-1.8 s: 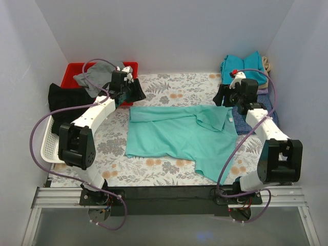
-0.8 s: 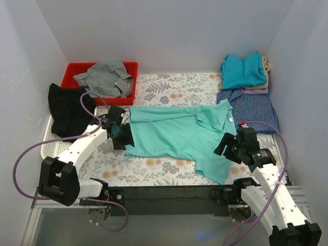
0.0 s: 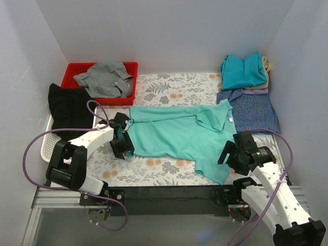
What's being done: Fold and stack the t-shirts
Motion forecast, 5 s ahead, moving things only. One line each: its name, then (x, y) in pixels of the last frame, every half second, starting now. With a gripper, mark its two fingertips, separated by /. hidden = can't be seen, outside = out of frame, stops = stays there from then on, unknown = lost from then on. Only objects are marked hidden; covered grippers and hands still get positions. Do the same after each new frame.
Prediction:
robot's left gripper: (124, 158)/(132, 155) (126, 148)/(134, 143) (127, 151)/(134, 147) (131, 153)/(132, 152) (131, 148)/(132, 148) (131, 147)/(132, 147) (131, 143)/(133, 142) (129, 145)/(135, 143) (126, 155)/(134, 152) (129, 156)/(130, 156) (130, 149)/(131, 149)
robot's right gripper: (219, 163)/(234, 171) (219, 163)/(234, 171) (219, 163)/(234, 171) (219, 166)/(234, 174) (214, 168)/(227, 175) (211, 170)/(225, 177) (207, 173)/(220, 179) (213, 174)/(213, 174) (213, 168)/(213, 168) (213, 165)/(213, 165) (217, 158)/(217, 158)

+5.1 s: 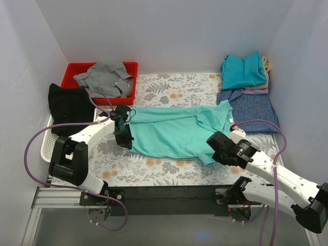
mint green t-shirt: (182, 133) (181, 130) stops
robot's left gripper: (130, 148)/(131, 148) (122, 147)/(123, 147) (122, 134)/(123, 133) (125, 129)/(126, 128) (119, 127)/(126, 126) (132, 118)/(138, 116) (141, 122)/(147, 120) (141, 121)/(147, 120) (140, 121)/(146, 119) (146, 117)/(151, 115) (145, 128)/(150, 126)
robot's right gripper: (218, 157)/(218, 157) (223, 154)/(223, 154) (222, 151)/(222, 151) (225, 138)/(225, 138) (217, 128)/(232, 130) (208, 127)/(221, 129) (206, 140)/(219, 141) (204, 128)/(218, 128) (204, 109)/(218, 109) (207, 116)/(221, 116) (196, 116)/(208, 115)

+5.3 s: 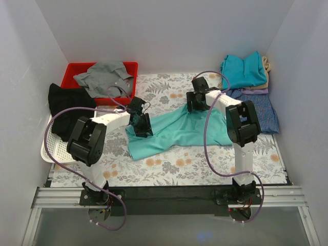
mint green t-shirt: (181, 129) (177, 131) (173, 132) (172, 133) (170, 134) (167, 133) (167, 132) stops
robot's left gripper: (147, 137)/(152, 135) (145, 157)/(151, 155) (151, 142)/(158, 140) (155, 137)/(161, 137) (155, 147)/(160, 146) (165, 155)/(171, 153) (155, 116)/(164, 114) (131, 98)/(139, 94) (136, 101)/(143, 97) (137, 102)/(144, 98) (139, 105)/(146, 101)
robot's right gripper: (190, 111)/(202, 110) (169, 104)/(179, 100) (175, 104)/(186, 97) (193, 112)/(207, 109) (186, 112)/(198, 109) (171, 101)/(181, 97) (169, 91)/(179, 87) (160, 100)/(167, 98) (156, 101)/(162, 99) (156, 103)/(162, 100) (160, 102)/(161, 101)

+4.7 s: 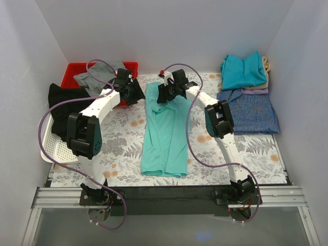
robot's left gripper: (137, 102)/(145, 98) (139, 105)/(146, 101) (139, 106)/(146, 102) (139, 106)/(146, 102) (140, 106)/(147, 103) (141, 106)/(148, 103) (141, 107)/(148, 104) (143, 109)/(150, 105) (156, 103)/(161, 99) (157, 108)/(163, 106) (148, 114)/(155, 112)
robot's right gripper: (157, 103)/(162, 100) (161, 101)/(161, 101) (162, 103)/(162, 103) (161, 102)/(161, 102) (162, 96)/(162, 96) (163, 92)/(163, 92) (173, 97)/(173, 97) (173, 100)/(179, 95) (174, 110)/(180, 106) (177, 107)/(183, 103) (186, 102)/(194, 99)

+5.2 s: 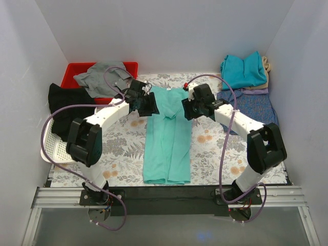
mint green t-shirt: (168, 135) (168, 135) (171, 134) (174, 133) (175, 133) (175, 133) (175, 133) (175, 133) (174, 131) (173, 126) (172, 121)
robot's left gripper: (152, 115)/(159, 113) (153, 141)/(160, 139) (164, 143)/(170, 141) (163, 142)/(170, 140) (161, 134)/(169, 132) (146, 165)/(159, 160) (147, 174)/(159, 167) (156, 176)/(164, 173) (162, 174)/(163, 174) (163, 166)/(164, 166) (167, 147)/(168, 147)
robot's right gripper: (185, 116)/(192, 113) (176, 144)/(182, 142) (178, 144)/(185, 142) (184, 140)/(192, 138) (187, 134)/(196, 131) (197, 160)/(206, 158) (196, 167)/(206, 166) (193, 165)/(202, 165) (196, 168)/(197, 168) (195, 161)/(195, 161) (187, 141)/(187, 141)

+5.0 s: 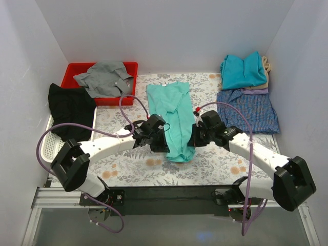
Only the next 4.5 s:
mint green t-shirt: (172, 121) (171, 114) (171, 110) (171, 105) (171, 104) (171, 104) (170, 103) (167, 100) stops
robot's left gripper: (168, 151)/(169, 150) (161, 128)/(162, 128) (153, 113)/(154, 112) (148, 109)/(158, 105) (160, 114)/(169, 109) (161, 122)/(170, 118) (157, 113)/(166, 109) (152, 96)/(161, 93) (157, 102)/(165, 99) (157, 100)/(165, 98)
robot's right gripper: (188, 144)/(188, 144) (185, 122)/(185, 122) (183, 109)/(183, 109) (183, 99)/(190, 98) (178, 111)/(184, 110) (175, 114)/(181, 112) (176, 103)/(182, 102) (180, 97)/(187, 96) (172, 101)/(178, 100) (174, 105)/(180, 104)

